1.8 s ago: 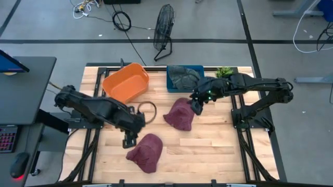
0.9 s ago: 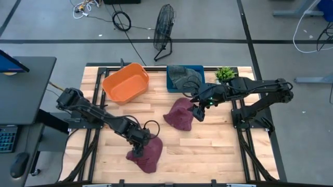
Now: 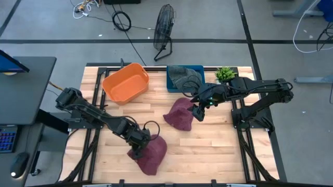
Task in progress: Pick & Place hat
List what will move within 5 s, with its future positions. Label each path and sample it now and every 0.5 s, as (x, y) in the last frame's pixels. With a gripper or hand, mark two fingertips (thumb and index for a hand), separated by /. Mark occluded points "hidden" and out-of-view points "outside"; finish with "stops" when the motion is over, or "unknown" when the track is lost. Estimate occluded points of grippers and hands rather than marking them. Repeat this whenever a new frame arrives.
maroon cap: (149, 155) (144, 122) (138, 82) (127, 72) (130, 77) (132, 83) (127, 87) (129, 88) stops
robot's left gripper: (141, 148)/(141, 148) (134, 115)/(134, 115) (130, 79)/(130, 79) (122, 65)/(122, 65) (126, 69)/(126, 69) (126, 74)/(126, 74) (122, 76)/(122, 76) (128, 78)/(128, 79) (124, 77)/(124, 81) (137, 67)/(138, 73) (142, 65)/(144, 71)
robot's right gripper: (188, 109)/(191, 102) (188, 109)/(191, 102) (187, 109)/(190, 102) (187, 109)/(190, 102) (187, 109)/(190, 102) (187, 109)/(190, 102) (187, 109)/(190, 102) (186, 109)/(189, 102) (186, 110)/(189, 102) (191, 109)/(195, 102) (190, 112)/(196, 108)

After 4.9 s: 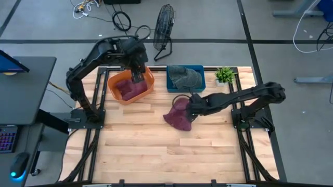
maroon cap: (180, 115) (179, 115) (177, 110) (176, 103) (173, 100) (172, 101) (169, 102) (157, 98) (145, 79) (138, 72) (136, 79)
robot's left gripper: (141, 65)/(143, 71) (143, 65)/(144, 71) (143, 65)/(145, 71) (152, 81)/(153, 86) (170, 90)/(173, 98) (169, 91)/(171, 98) (167, 93)/(167, 94) (156, 89)/(156, 89) (144, 68)/(144, 68) (138, 60)/(138, 60) (135, 68)/(135, 68)
robot's right gripper: (191, 112)/(197, 107) (186, 114)/(191, 111) (187, 115)/(187, 115) (186, 107)/(186, 107) (181, 98)/(181, 98) (181, 99)/(181, 99) (180, 101)/(180, 100) (179, 106)/(182, 102) (187, 106)/(189, 102) stops

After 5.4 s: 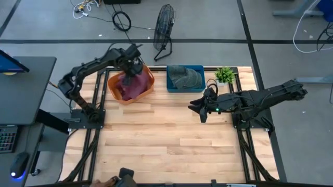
robot's left gripper: (136, 76)/(136, 76) (135, 79)/(135, 79) (134, 73)/(134, 77) (129, 63)/(131, 67) (110, 73)/(110, 77) (136, 86)/(136, 91) (122, 85)/(122, 91) (120, 90)/(119, 95) (121, 95)/(120, 100) (126, 99)/(126, 104) (127, 100)/(127, 105)
robot's right gripper: (188, 106)/(190, 103) (188, 106)/(190, 103) (188, 106)/(190, 103) (201, 95)/(202, 91) (222, 78)/(223, 72) (226, 80)/(228, 75) (243, 82)/(242, 76) (239, 92)/(237, 87) (228, 95)/(228, 93) (219, 100)/(219, 100) (212, 106)/(212, 105)

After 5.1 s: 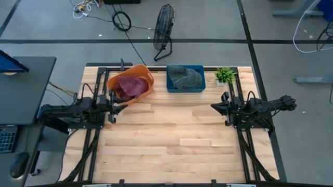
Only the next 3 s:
human hand: outside outside outside outside outside (23, 170)/(5, 163) (26, 167)/(13, 159)

